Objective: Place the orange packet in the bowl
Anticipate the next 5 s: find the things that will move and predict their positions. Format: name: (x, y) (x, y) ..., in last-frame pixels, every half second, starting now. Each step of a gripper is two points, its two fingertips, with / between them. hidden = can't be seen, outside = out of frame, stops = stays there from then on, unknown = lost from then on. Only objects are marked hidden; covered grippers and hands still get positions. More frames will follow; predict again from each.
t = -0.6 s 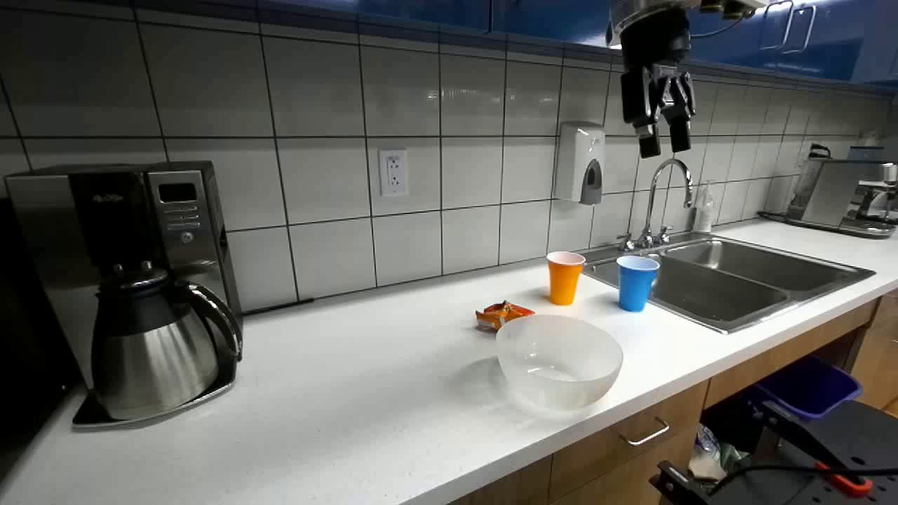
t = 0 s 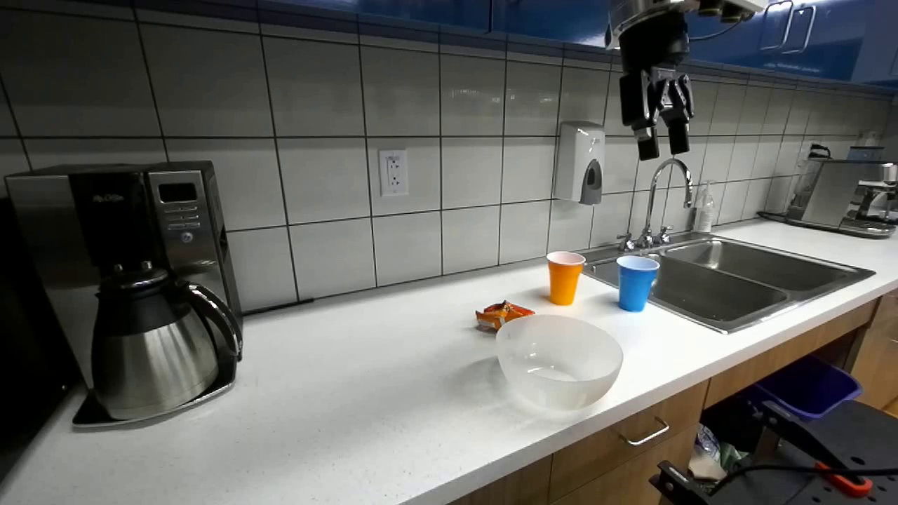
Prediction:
gripper: (677, 153)/(653, 159) (654, 193)/(630, 203) (619, 241)/(593, 256) (586, 265)/(555, 281) (563, 270)/(529, 284) (543, 281)/(507, 293) (524, 293)/(488, 304) (522, 302)/(486, 313) (519, 301)/(483, 311) (513, 306)/(492, 312) (506, 310)/(505, 310)

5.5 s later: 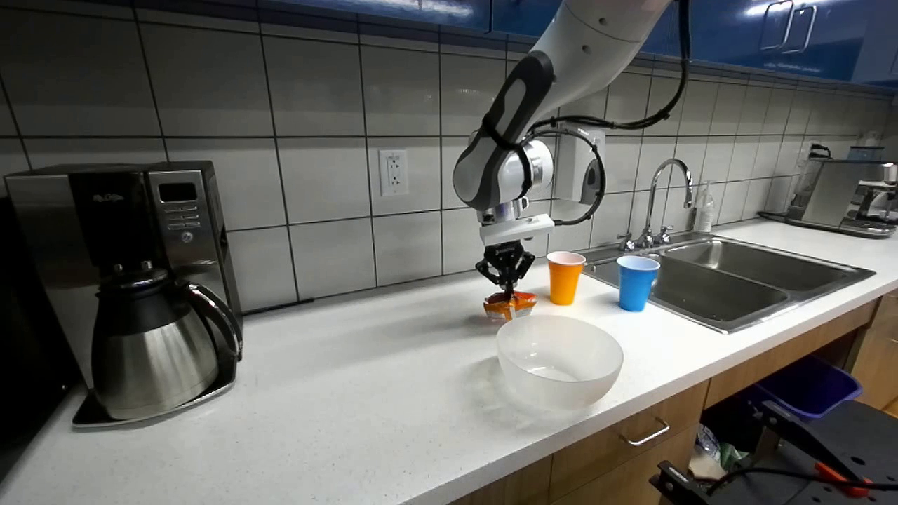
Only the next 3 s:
orange packet: (509, 306) (528, 281) (547, 288) (565, 321) (565, 342) (563, 371) (563, 377)
gripper: (511, 298)/(510, 298) (527, 272)/(527, 272) (547, 275)/(546, 275) (569, 312)/(568, 312) (563, 328)/(563, 328) (562, 345)/(556, 348) (572, 314)/(541, 328)

